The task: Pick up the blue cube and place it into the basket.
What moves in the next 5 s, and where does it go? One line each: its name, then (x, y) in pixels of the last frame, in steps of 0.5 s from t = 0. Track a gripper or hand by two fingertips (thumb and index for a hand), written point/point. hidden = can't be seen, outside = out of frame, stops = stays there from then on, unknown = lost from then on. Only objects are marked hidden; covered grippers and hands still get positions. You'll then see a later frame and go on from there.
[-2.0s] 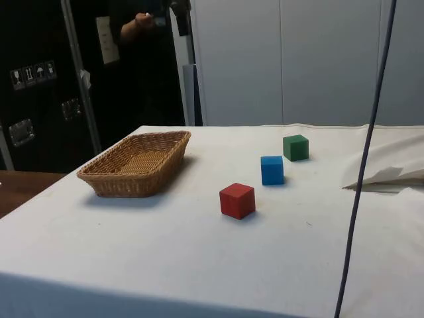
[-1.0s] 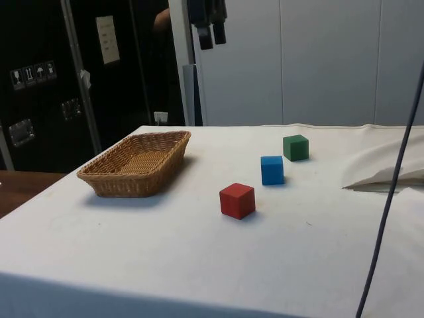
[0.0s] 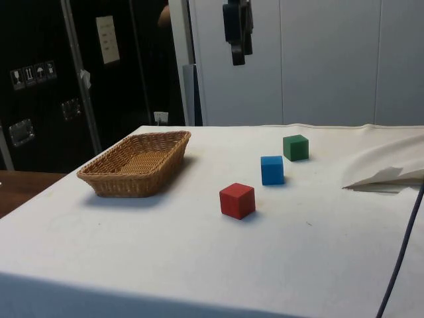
blue cube: (272, 170) (272, 170) (272, 170) (272, 170) (272, 170) (272, 170) (272, 170) (272, 170) (272, 170) (271, 169) (264, 164)
robot gripper: (238, 64)/(247, 54) (250, 85)/(255, 72) (256, 106)/(259, 92) (261, 128)/(262, 113) (267, 143)/(266, 127) (273, 154)/(271, 139) (275, 163)/(272, 146) (275, 173)/(272, 156) (274, 175)/(272, 159) (273, 175)/(271, 162) (266, 170)/(264, 157)

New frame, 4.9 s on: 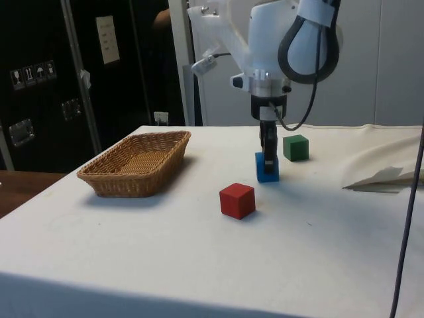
blue cube: (267, 167) (251, 151) (236, 135) (220, 119) (202, 108) (184, 98) (164, 99) (149, 109) (145, 125) (143, 142) (141, 155)
robot gripper: (269, 173)/(267, 160) (253, 156)/(252, 145) (237, 140)/(237, 129) (221, 123)/(221, 114) (202, 112)/(204, 104) (183, 102)/(187, 93) (163, 103)/(168, 94) (147, 113)/(153, 103) (143, 130)/(149, 120) (141, 147)/(147, 136) (139, 158)/(146, 145)
human hand on the left: outside outside outside outside outside outside outside outside (111, 63)/(108, 69) (108, 77)/(106, 84) (106, 84)/(105, 91)

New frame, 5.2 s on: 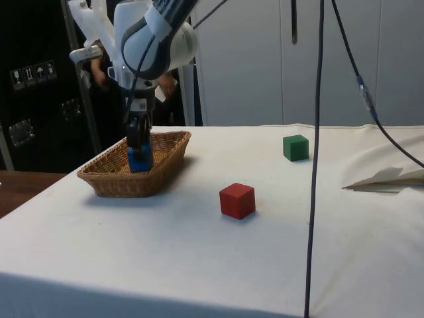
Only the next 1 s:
robot gripper: (138, 158)/(145, 145) (136, 158)/(146, 142) (132, 139)/(142, 124)

